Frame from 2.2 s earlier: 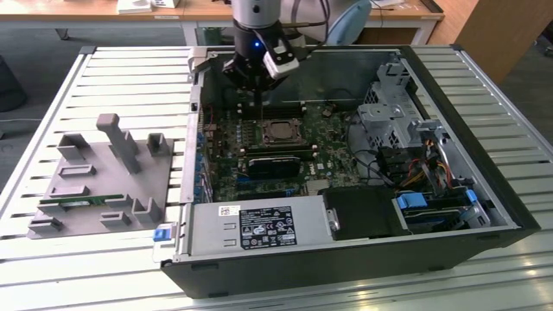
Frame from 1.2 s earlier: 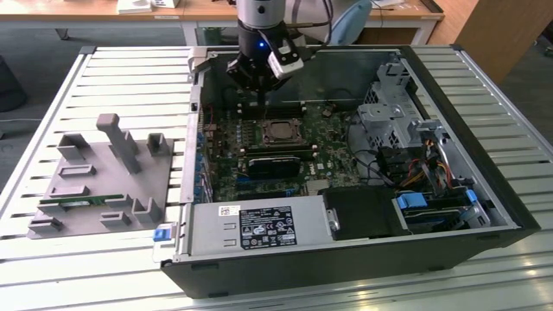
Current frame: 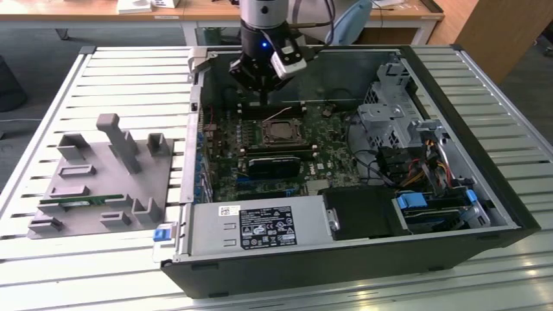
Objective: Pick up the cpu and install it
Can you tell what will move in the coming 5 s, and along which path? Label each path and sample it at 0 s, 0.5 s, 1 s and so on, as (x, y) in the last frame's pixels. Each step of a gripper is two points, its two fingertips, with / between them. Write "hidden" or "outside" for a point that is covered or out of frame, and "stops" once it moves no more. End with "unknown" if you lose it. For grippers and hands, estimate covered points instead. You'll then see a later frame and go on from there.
gripper: (263, 108)/(263, 108) (264, 108)/(264, 108) (265, 108)/(264, 108) (265, 107)/(265, 107) (265, 106)/(265, 106) (265, 108)/(265, 108) (268, 109)/(268, 109) (270, 110)/(270, 110) (271, 111)/(271, 111) (274, 112)/(274, 112) (275, 114)/(274, 114)

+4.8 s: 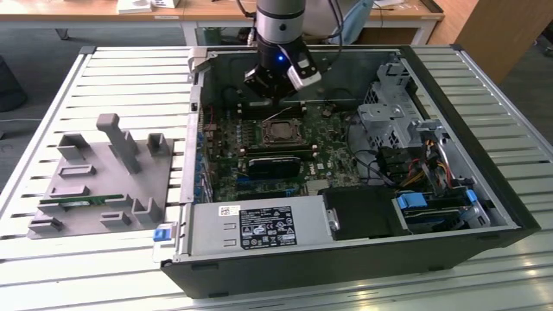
gripper: (275, 113)/(274, 113) (276, 114)/(275, 114) (278, 114)/(277, 114) (280, 114)/(279, 114) (282, 115)/(282, 115) (284, 116)/(284, 116) (285, 118)/(285, 118) stops

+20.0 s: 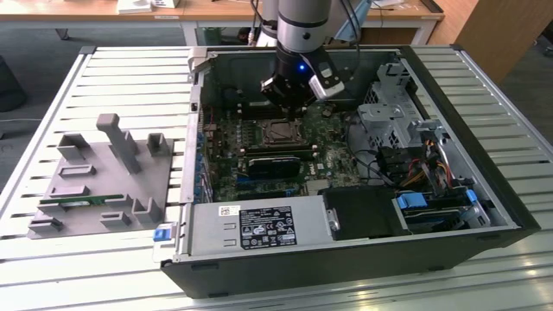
gripper: (290, 123)/(289, 123) (290, 124)/(290, 124) (290, 124)/(290, 124) (290, 123)/(290, 123) (290, 121)/(290, 121) (291, 125)/(291, 125) (292, 131)/(291, 131) (292, 136)/(291, 136) (287, 138)/(287, 138) (280, 140)/(280, 140) (277, 141)/(277, 141)

